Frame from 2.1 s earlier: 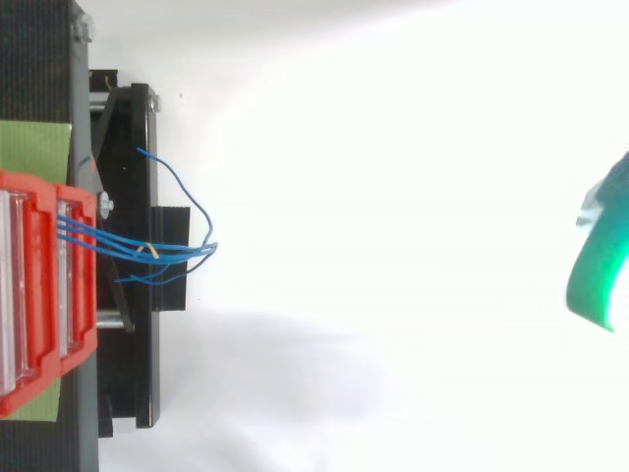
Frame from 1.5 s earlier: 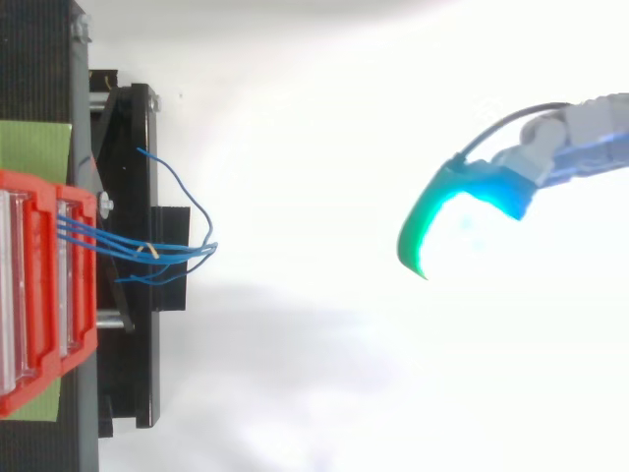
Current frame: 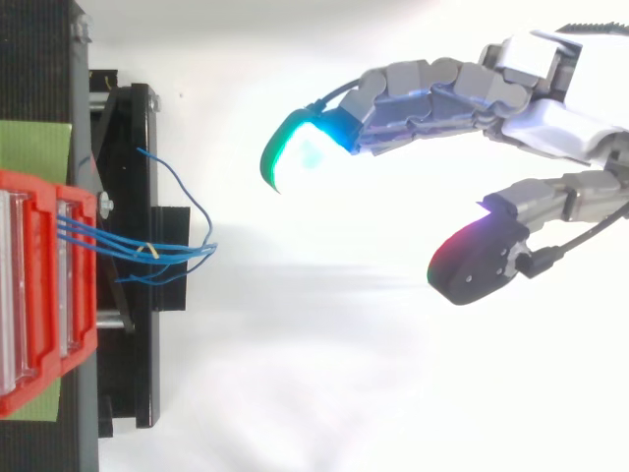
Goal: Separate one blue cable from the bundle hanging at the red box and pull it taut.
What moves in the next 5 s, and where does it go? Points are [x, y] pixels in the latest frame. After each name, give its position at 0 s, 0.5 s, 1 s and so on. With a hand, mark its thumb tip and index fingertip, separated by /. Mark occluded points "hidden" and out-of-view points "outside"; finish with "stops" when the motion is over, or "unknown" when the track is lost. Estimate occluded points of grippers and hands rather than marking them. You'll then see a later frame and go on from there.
blue cable: [177, 247] [177, 247] [177, 247] [177, 247] [177, 247] [178, 249] [180, 252] [181, 254] [181, 254] [180, 256] [179, 261]
blue cable: [157, 257] [157, 257] [157, 257] [157, 257] [157, 257] [158, 260] [159, 265] [159, 266] [159, 266] [160, 269] [162, 272]
blue cable: [161, 263] [161, 263] [161, 263] [161, 263] [161, 263] [161, 266] [161, 271] [161, 272] [161, 272] [162, 275] [163, 278]
robot hand: [425, 273]/[293, 189] [387, 263]/[268, 185] [332, 243]/[235, 178] [300, 248]/[211, 188] [274, 259]/[187, 201] [271, 263]/[185, 215] [273, 266]/[188, 228] [265, 270]/[173, 236] [252, 281]/[158, 241] [241, 301]/[152, 257] [231, 325]/[147, 279]

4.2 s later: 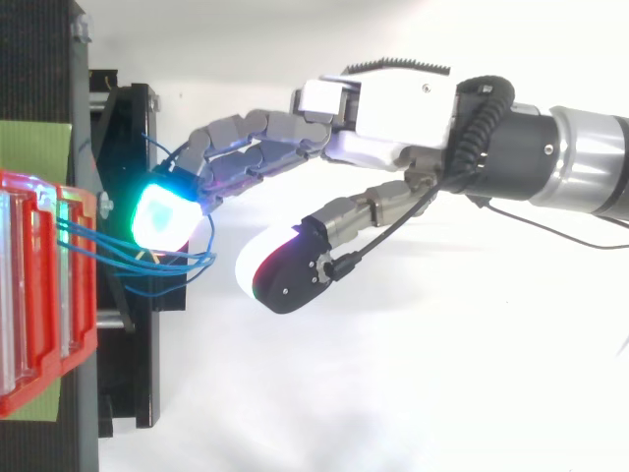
blue cable: [181, 254] [180, 258] [178, 259] [179, 261] [178, 269] [172, 271] [169, 272] [173, 264] [176, 261] [181, 268] [187, 274]
blue cable: [159, 266] [161, 270] [161, 272] [161, 273] [161, 279] [154, 283] [151, 284] [156, 276] [160, 274] [166, 281] [171, 287]
blue cable: [161, 272] [162, 276] [162, 277] [162, 278] [162, 285] [155, 288] [152, 290] [157, 282] [161, 280] [167, 287] [173, 292]
robot hand: [248, 286]/[155, 244] [237, 311]/[150, 266] [225, 324]/[149, 280] [217, 326]/[155, 290] [216, 345]/[151, 309] [199, 364]/[131, 324] [192, 370]/[123, 329] [197, 349]/[130, 311] [205, 337]/[143, 304] [215, 339]/[163, 312] [223, 345]/[175, 321]

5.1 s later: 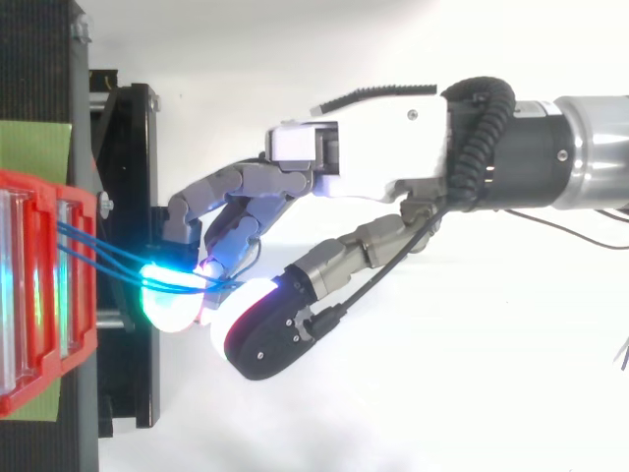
blue cable: [189, 275] [196, 270] [198, 258] [197, 235] [195, 235] [196, 242] [198, 248] [200, 256] [202, 261] [205, 253] [207, 244]
blue cable: [173, 287] [177, 280] [178, 274] [174, 268] [172, 272] [174, 284] [177, 294] [180, 303] [182, 308] [184, 302] [186, 296]
blue cable: [175, 292] [178, 286] [180, 280] [178, 275] [177, 279] [179, 288] [182, 294] [184, 297] [187, 298] [189, 292] [191, 286]
robot hand: [222, 349]/[172, 323] [222, 347]/[177, 320] [224, 325]/[186, 304] [223, 283]/[185, 271] [219, 281]/[180, 267] [216, 295]/[176, 277] [213, 305]/[174, 285] [210, 319]/[171, 295] [209, 328]/[170, 302] [217, 319]/[181, 298] [226, 311]/[192, 294]

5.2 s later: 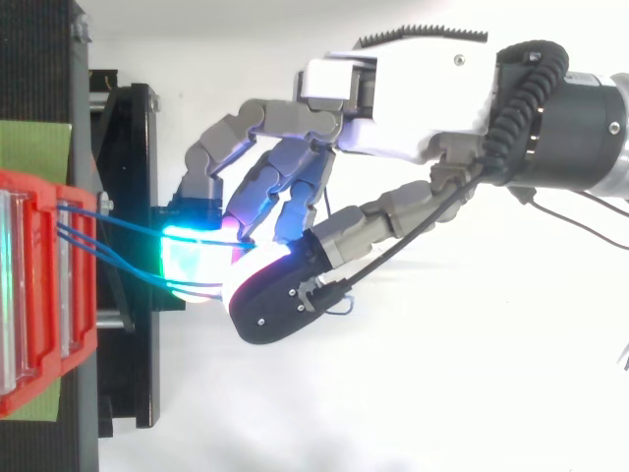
blue cable: [208, 241] [207, 239] [207, 237] [206, 237] [206, 238] [209, 226] [209, 214] [207, 209] [204, 207] [201, 205] [197, 204]
blue cable: [187, 293] [187, 292] [187, 290] [181, 299] [175, 309] [168, 307] [162, 302] [158, 300] [158, 297] [158, 294] [159, 291]
blue cable: [192, 284] [192, 283] [192, 282] [191, 290] [190, 301] [193, 296] [195, 288] [195, 284] [195, 281] stops
robot hand: [229, 308]/[197, 292] [229, 306]/[204, 293] [228, 303]/[211, 294] [231, 303]/[214, 294] [234, 302]/[216, 294] [236, 281]/[217, 282] [239, 262]/[220, 267] [242, 247]/[224, 259] [241, 236]/[225, 254] [237, 230]/[223, 249] [234, 223]/[221, 244]

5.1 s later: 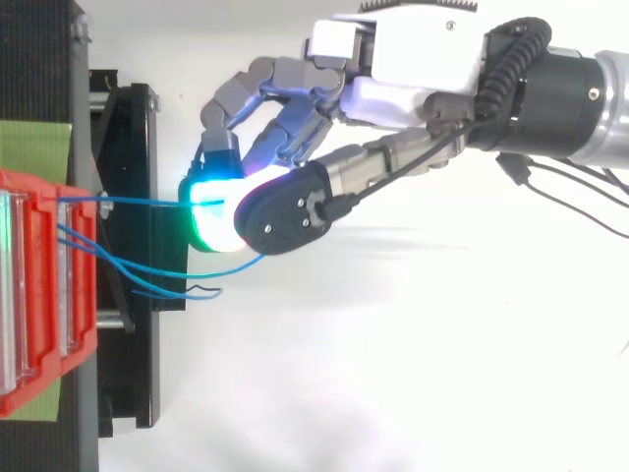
blue cable: [197, 204] [193, 192] [195, 191] [197, 193] [199, 195] [200, 197] [200, 200] [199, 192] [196, 181] stops
blue cable: [159, 290] [160, 279] [159, 276] [158, 275] [157, 275] [157, 276] [156, 277] [156, 280] stops
blue cable: [195, 276] [195, 266] [195, 266] [196, 269] [197, 271] [197, 272] [197, 274] [196, 276] [193, 283] [191, 289] [191, 289]
robot hand: [233, 222]/[220, 243] [227, 198]/[225, 230] [232, 194]/[233, 226] [239, 196]/[242, 224] [246, 199]/[246, 224] [252, 203]/[247, 225] [258, 207]/[248, 226] [249, 191]/[248, 216] [245, 177]/[244, 202] stops

